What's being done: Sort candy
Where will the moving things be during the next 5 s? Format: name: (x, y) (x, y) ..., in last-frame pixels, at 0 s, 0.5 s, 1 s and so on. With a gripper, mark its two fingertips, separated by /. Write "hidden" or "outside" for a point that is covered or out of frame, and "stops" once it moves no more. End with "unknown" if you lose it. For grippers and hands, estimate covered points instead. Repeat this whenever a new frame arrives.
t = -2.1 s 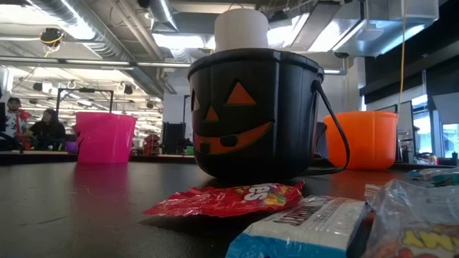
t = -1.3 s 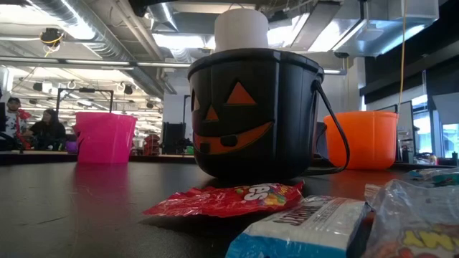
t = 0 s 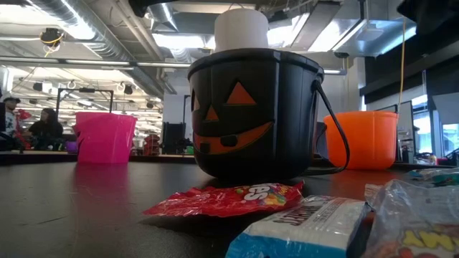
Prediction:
small teal wrapped candy: (445, 179) (445, 179) (445, 179) (445, 179) (445, 179) (438, 166) (399, 110) (354, 61) (295, 47) (271, 44) hidden
left gripper: outside outside outside (196, 2)/(195, 6) (202, 7)/(201, 11) (205, 11)/(204, 15) (209, 9)/(207, 14) (216, 11)/(215, 15) (239, 26)/(238, 28) (258, 29)/(252, 36) (262, 39)/(239, 63)
right gripper: outside outside outside outside outside outside outside (359, 55)/(364, 62) (301, 41)/(304, 46) (273, 42)/(275, 47) (261, 48)/(265, 52)

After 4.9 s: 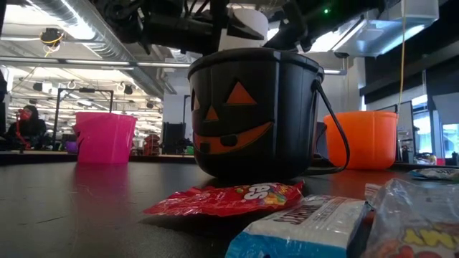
left gripper: (264, 38)/(240, 63) (253, 44)/(236, 64) (241, 51)/(232, 64) (211, 64)/(204, 73) (168, 82)/(160, 86) (125, 100)/(116, 100) (152, 54)/(146, 60) (189, 6)/(185, 18) (190, 16)/(188, 22) (184, 30)/(182, 44) (185, 32)/(182, 45)
right gripper: (260, 49)/(263, 53) (267, 45)/(272, 49) (274, 40)/(280, 46) (279, 39)/(284, 45) (281, 38)/(286, 46) (284, 38)/(288, 46) (290, 30)/(293, 40) (305, 31)/(306, 40) (353, 80)/(360, 81) (412, 148)/(427, 147) (415, 169)/(423, 176)

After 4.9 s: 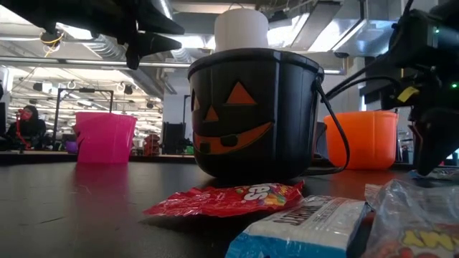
white candy bar with dark lettering: (436, 173) (436, 173) (435, 172) (428, 172) (428, 172) (428, 172) (430, 172) (428, 171) (417, 163) (372, 118) (299, 29)
left gripper: (185, 32)/(182, 45) (185, 32)/(182, 46) (185, 32)/(181, 47) (185, 33)/(181, 48) (185, 33)/(181, 48) (184, 34)/(181, 49) (185, 36)/(182, 50) (187, 43)/(183, 56) (191, 54)/(186, 67) stops
right gripper: (415, 169)/(424, 176) (415, 170)/(422, 175) (410, 167)/(415, 169) (371, 121)/(375, 123) (340, 81)/(345, 83) (333, 68)/(338, 71) (372, 128)/(379, 133) (395, 168)/(403, 173) (387, 169)/(392, 171) (346, 116)/(351, 119) (282, 13)/(287, 18)

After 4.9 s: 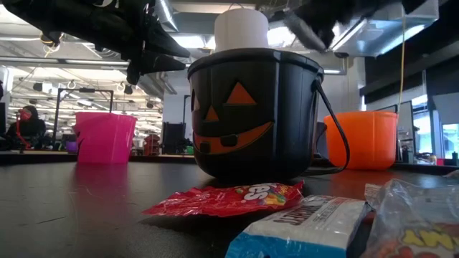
white candy bar with dark lettering: (303, 30) (287, 27) (297, 24) hidden hidden hidden hidden hidden hidden hidden hidden
small pinkish-orange wrapped candy: hidden hidden hidden hidden hidden hidden hidden (429, 120) (322, 53) (276, 43) (265, 40)
left gripper: (191, 54)/(186, 67) (190, 54)/(186, 67) (190, 54)/(186, 67) (190, 54)/(186, 66) (191, 53)/(186, 65) (191, 52)/(186, 64) (191, 52)/(186, 64) (191, 45)/(188, 58) (200, 18)/(198, 32) (229, 22)/(226, 27) (250, 23)/(243, 36)
right gripper: (285, 14)/(290, 20) (270, 5)/(274, 11) (289, 16)/(294, 21) (346, 34)/(353, 42) outside outside outside outside (328, 49)/(331, 54) (281, 40)/(284, 45) (270, 38)/(273, 43)

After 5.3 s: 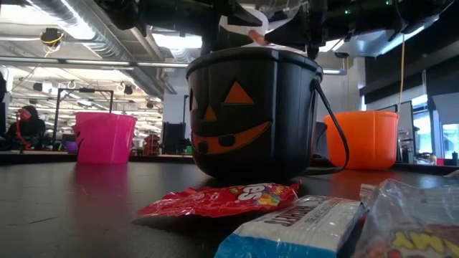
small pinkish-orange wrapped candy: (259, 38) (259, 39) (188, 34) (107, 69) hidden hidden hidden hidden hidden hidden hidden
small green wrapped candy: (455, 175) (455, 175) (455, 175) (455, 175) (455, 175) (455, 175) (455, 175) (455, 175) (453, 172) (428, 145) (332, 47)
left gripper: (263, 24)/(253, 41) (260, 29)/(256, 35) (188, 27)/(184, 31) (112, 62)/(106, 62) outside outside outside (214, 0)/(213, 3) (214, 0)/(213, 3) (214, 0)/(213, 3) (218, 3)/(216, 6)
right gripper: (264, 36)/(266, 41) (264, 33)/(273, 44) (269, 19)/(283, 32) (269, 18)/(284, 29) (314, 44)/(326, 51) (360, 70)/(369, 73) (405, 97)/(411, 95) (458, 159)/(458, 158) outside (434, 138)/(437, 142) (334, 39)/(339, 43)

